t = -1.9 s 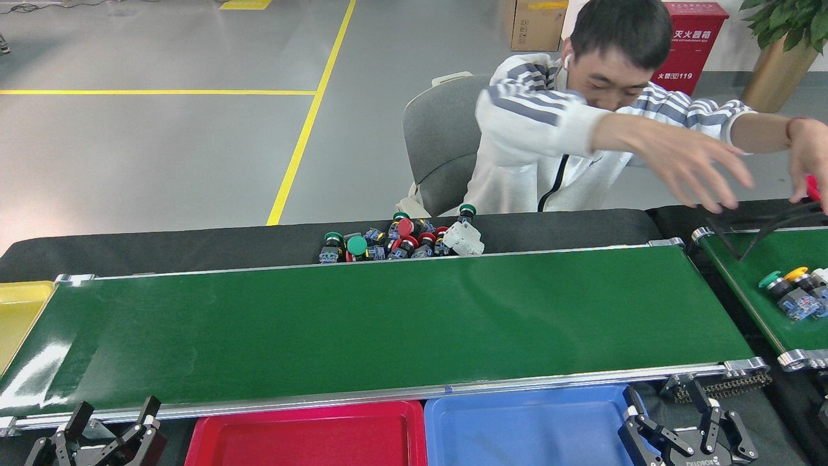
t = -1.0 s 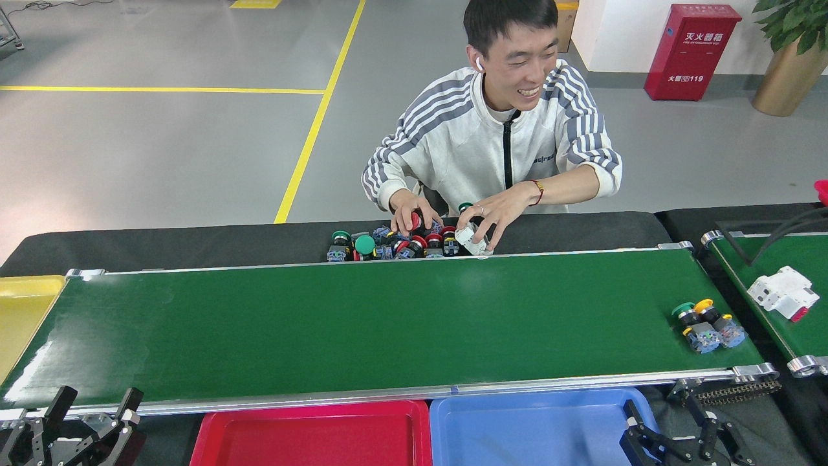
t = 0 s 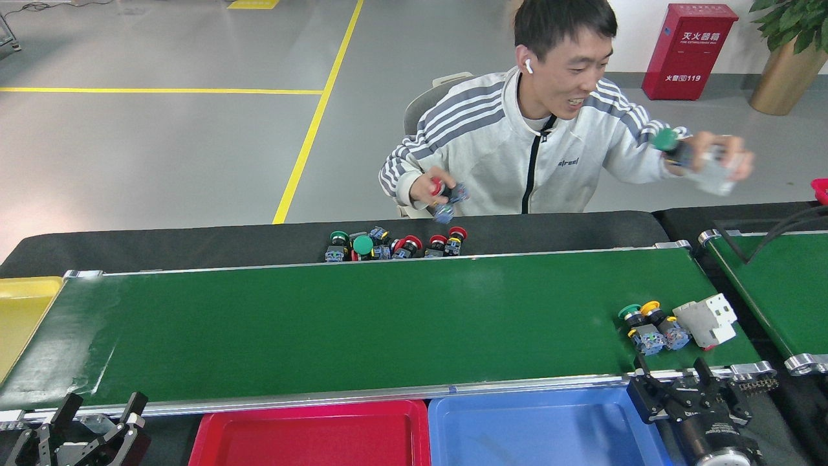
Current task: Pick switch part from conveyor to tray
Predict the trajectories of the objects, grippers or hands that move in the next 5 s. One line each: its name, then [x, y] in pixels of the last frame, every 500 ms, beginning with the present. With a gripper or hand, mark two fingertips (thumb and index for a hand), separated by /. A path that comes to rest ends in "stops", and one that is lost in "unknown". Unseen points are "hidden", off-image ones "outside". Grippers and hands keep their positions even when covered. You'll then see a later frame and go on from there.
green push-button switch: [642, 330] [618, 328] [599, 311] [577, 303] [473, 342] [369, 424] [325, 465] stops
yellow push-button switch: [665, 326] [641, 324] [622, 310] [599, 304] [494, 333] [413, 405] [383, 448] stops
white circuit breaker: [705, 321] [686, 322] [665, 306] [636, 296] [609, 296] [586, 299] [559, 300] [530, 300] [508, 301] [496, 304] [555, 406]
white circuit breaker: [710, 171] hidden hidden [820, 287] [802, 289] [769, 293] [738, 303] [711, 311] [691, 315] [671, 317] [643, 317]
green push-button switch: [674, 148] hidden [784, 287] [735, 301] [707, 307] [687, 311] [662, 313] [633, 314] [613, 318] [592, 318] [564, 318]
red push-button switch: [445, 194] [760, 183] [806, 264] [790, 283] [747, 294] [718, 299] [692, 299] [662, 300] [641, 302] [619, 304] [591, 304]
green mushroom-button switch: [444, 207] [758, 207] [814, 292] [803, 310] [764, 318] [739, 328] [714, 333] [685, 334] [663, 337] [642, 339] [612, 338]
green push-button switch: [336, 247] [338, 247] [341, 246] [342, 246] [346, 246] [347, 239] [535, 203] [790, 264] [801, 294] [740, 314] [698, 322]
green mushroom-button switch: [362, 247] [364, 247] [367, 246] [367, 246] [371, 243] [366, 230] [545, 187] hidden [805, 278] [791, 286] [763, 284]
red push-button switch: [454, 242] [456, 242] [459, 242] [459, 242] [450, 243] [482, 234] hidden hidden hidden [819, 308] [792, 312]
red push-button switch: [436, 246] [438, 246] [439, 246] [440, 246] [434, 246] [486, 235] hidden hidden hidden [825, 278] [803, 280]
red push-button switch: [406, 247] [409, 247] [411, 247] [411, 247] [412, 247] [418, 246] [420, 246] [419, 246] [423, 246] [426, 247] [474, 240]
red push-button switch: [382, 251] [383, 251] [385, 251] [386, 251] [388, 251] [389, 252] [388, 252] [387, 252] [392, 252] [402, 250] [459, 237]
red push-button switch: [384, 238] [386, 238] [389, 238] [389, 238] [391, 238] [393, 241] [393, 242] [392, 242] [397, 242] [400, 242] [455, 230]
hand on the left: [454, 185]/[445, 199] [782, 169]/[770, 191] [819, 226]/[814, 250] [516, 209]/[493, 224] [397, 222]/[380, 232] [377, 231]/[354, 239] [558, 191]/[550, 210] [800, 234]/[797, 271] [541, 187]/[531, 202] [425, 223]/[407, 241] [448, 223]/[442, 236]
hand on the right: [687, 160]/[699, 166] outside [820, 220]/[827, 228] [588, 194]/[572, 195] [441, 221]/[438, 238] [465, 222]/[468, 241] [679, 203]/[682, 213] outside [651, 163]/[631, 166] [473, 211]/[460, 229] [456, 218]/[449, 235]
robot's left gripper: [81, 398]/[142, 398] [83, 397]/[144, 397] [84, 393]/[145, 393] [86, 390]/[147, 390] [86, 389]/[147, 390] [95, 386]/[155, 387] [95, 386]/[155, 387] [103, 386]/[162, 388] [116, 381]/[174, 385] [118, 380]/[175, 384] [111, 390]/[174, 392]
robot's right gripper: [704, 361]/[647, 359] [659, 344]/[607, 344] [645, 321]/[594, 320] [594, 310]/[583, 311] [488, 325]/[474, 336] [398, 390]/[367, 448] [580, 379]/[523, 385] [580, 336]/[525, 338] [540, 306]/[494, 309] [498, 303]/[497, 303] [582, 393]/[543, 428]

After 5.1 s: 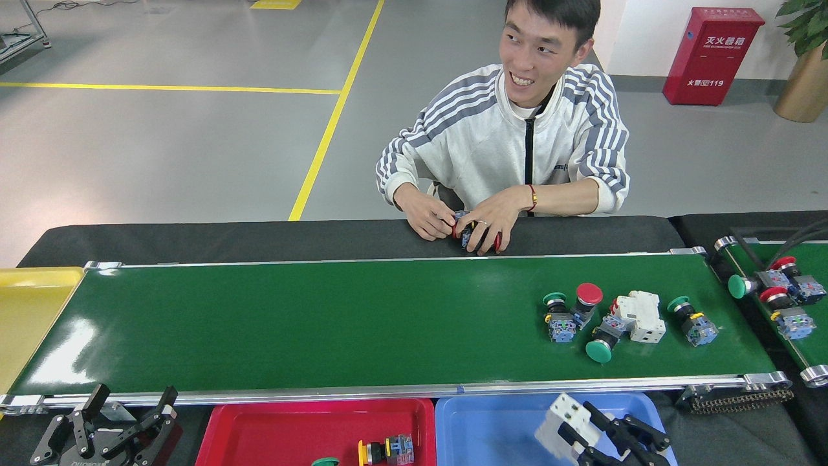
white circuit breaker: [568, 427] [587, 447] [590, 447] [591, 447] [591, 447] [587, 447] [586, 447] [584, 446] stops
white circuit breaker: [638, 317] [613, 318] [588, 320] [563, 320] [540, 320] [513, 321] [486, 320] [454, 320] [425, 320] [397, 320] [370, 321]
green push-button switch: [559, 318] [533, 320] [509, 320] [483, 320] [459, 316] [433, 316] [405, 317] [374, 318] [346, 318] [302, 330] [263, 373]
red push-button switch: [586, 304] [560, 305] [535, 307] [509, 306] [483, 304] [457, 306] [429, 305] [396, 305] [367, 303] [322, 310] [285, 351]
green mushroom-button switch: [607, 338] [580, 339] [553, 342] [525, 341] [484, 344] [380, 386] [331, 428] [316, 429] stops
green push-button switch: [692, 322] [668, 324] [643, 325] [618, 326] [594, 326] [567, 328] [539, 327] [507, 326] [478, 325] [449, 323] [424, 323]
green mushroom-button switch: [758, 283] [721, 312] [699, 313] [675, 316] [653, 317] [627, 318] [598, 317] [566, 316] [537, 315] [509, 315] [483, 315]
red push-button switch: [787, 313] [718, 338] [690, 342] [665, 342] [640, 343] [613, 345] [584, 344] [550, 342] [519, 341] [492, 339] [447, 374]
red push-button switch: [798, 281] [785, 286] [752, 302] [736, 317] [713, 319] [688, 320] [661, 319] [628, 317] [598, 315] [570, 315] [544, 316]
red push-button switch: [484, 238] [730, 161] [824, 297] [798, 306] [748, 315] [722, 316] [694, 316] [662, 314] [633, 313] [605, 312] [579, 313]
red push-button switch: [471, 234] [747, 167] hidden hidden [801, 317] [755, 330] [727, 329] [693, 327] [662, 326] [633, 325] [607, 327]
red push-button switch: [466, 228] [723, 163] hidden hidden hidden [810, 306] [758, 308] [701, 310] [672, 309] [644, 309] [619, 310]
hand on the left: [455, 220]/[452, 232] [457, 221]/[454, 237] [458, 223]/[455, 238] [538, 181]/[543, 187] [531, 192]/[542, 199] [512, 207]/[520, 217] outside outside [665, 206]/[667, 211] [731, 195]/[743, 195] outside
hand on the right: [462, 217]/[455, 233] [705, 166]/[746, 157] outside [627, 52]/[637, 52] [587, 60]/[591, 47] [564, 125]/[576, 114] [556, 208]/[574, 214] [589, 171]/[598, 179] [622, 133]/[626, 140] outside [673, 61]/[666, 56]
robot's left gripper: [111, 390]/[174, 393] [105, 380]/[169, 386] [131, 391]/[191, 394] [134, 388]/[194, 391] [134, 388]/[194, 390] [158, 385]/[215, 397] [198, 373]/[250, 394] [328, 327]/[375, 351] [336, 312]/[375, 326] [342, 307]/[345, 308] [286, 376]/[290, 378]
robot's right gripper: [600, 404]/[562, 439] [602, 380]/[551, 385] [573, 355]/[519, 353] [536, 342]/[499, 341] [502, 335]/[501, 335] [406, 367]/[361, 407] [465, 364]/[415, 387] [557, 368]/[501, 366] [551, 362]/[496, 360] [502, 333]/[496, 333] [446, 352]/[445, 352]

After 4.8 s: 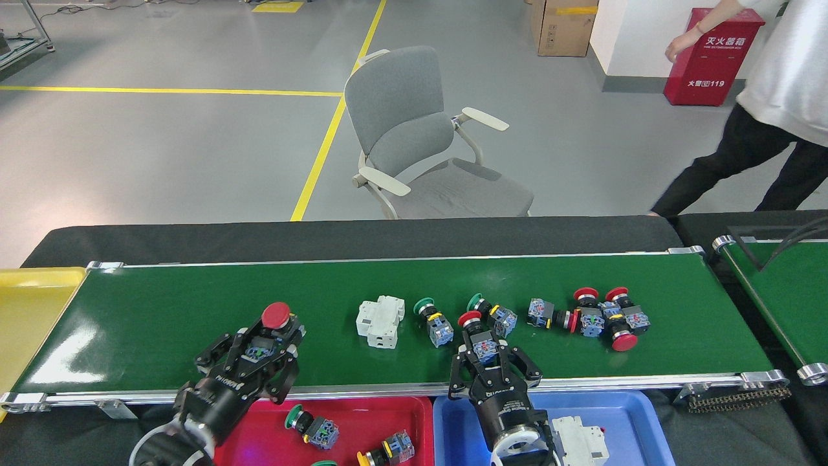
white circuit breaker: [380, 321] [355, 322] [327, 323] [300, 324] [273, 324] [250, 320] [239, 317] [232, 333] [229, 355] [273, 364] [427, 412]
green push-button switch: [259, 348] [270, 410] [270, 443] [267, 449] [266, 448] [268, 446] [270, 444] [270, 444] [269, 444] [268, 446] [261, 449]
red push-button switch: [278, 326] [295, 389] [295, 442] [291, 462] stops
green push-button switch: [433, 322] [411, 324] [383, 326] [355, 326] [327, 326] [304, 325] [281, 324] [263, 323] [247, 323] [220, 326] [184, 333]
green mushroom-button switch: [493, 315] [468, 316] [439, 317] [412, 318] [386, 318] [361, 317] [337, 317] [310, 318] [281, 320] [256, 319] [220, 325]
red push-button switch: [479, 338] [399, 429] hidden hidden hidden hidden hidden hidden hidden hidden hidden
red push-button switch: [554, 316] [528, 317] [501, 318] [474, 318] [446, 318] [421, 318] [396, 318] [368, 319] [339, 320] [314, 321] [280, 324]
red push-button switch: [589, 312] [565, 314] [537, 315] [511, 315] [483, 316] [457, 312] [432, 310] [405, 311] [377, 312] [352, 313] [319, 315]
red push-button switch: [617, 326] [593, 328] [564, 329] [536, 330] [508, 329] [497, 316] [486, 307] [423, 368] [356, 445] [388, 461] hidden
red push-button switch: [629, 309] [604, 311] [577, 313] [550, 314] [522, 314] [514, 308] [503, 301] [438, 352] [364, 417] stops
robot's left gripper: [286, 325]/[289, 326] [296, 404]/[325, 430] [269, 399]/[314, 433] [163, 409]/[222, 413] [228, 356]/[282, 367] [222, 325]/[272, 332] [235, 318]/[238, 319] [221, 308]/[224, 309] [223, 358]/[225, 359] [274, 360]/[276, 362] [434, 411]/[449, 434]
robot's right gripper: [483, 332]/[482, 332] [401, 399]/[353, 443] [452, 384]/[400, 413] [558, 384]/[499, 379] [548, 345]/[493, 340] [542, 320]/[490, 315] [505, 299]/[498, 299] [462, 308]/[457, 309] [389, 393]/[347, 442] [495, 343]/[444, 366] [682, 375]/[621, 368]

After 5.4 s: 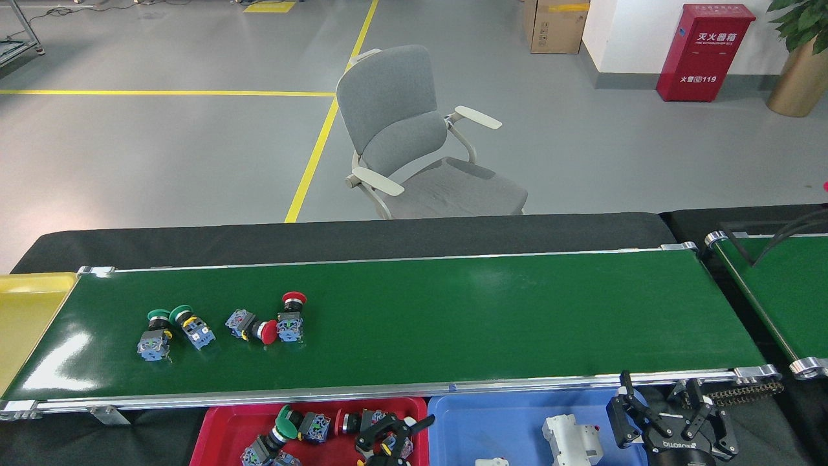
green push-button switch: [155, 335] [132, 335] [108, 334] [84, 334] [59, 335] [23, 348] [3, 359] stops
green mushroom-button switch: [193, 328] [168, 328] [144, 325] [130, 316] [111, 311] [83, 312] [53, 315] [34, 311] [29, 305] stops
red push-button switch: [251, 328] [226, 328] [203, 326] [192, 310] [173, 300] [166, 294] [173, 291] [162, 293] [135, 294] [109, 295] [84, 295]
red push-button switch: [291, 317] [267, 317] [243, 317] [229, 314] [217, 306] [205, 295] [213, 298] [277, 353] [343, 420] [358, 441] [358, 441]
robot's left gripper: [441, 429]/outside [196, 392]/[253, 400] [157, 357]/[215, 356] [126, 340]/[183, 336] [137, 315]/[175, 310] [169, 307]/[170, 307] [182, 283]/[183, 283] [278, 365]/[281, 367] [300, 395]/[341, 439] [173, 389]/[225, 408] [114, 400]/[174, 400]
robot's right gripper: [692, 382]/[630, 374] [687, 380]/[625, 374] [680, 372]/[619, 368] [673, 372]/[612, 369] [668, 372]/[607, 370] [663, 372]/[603, 370] stops

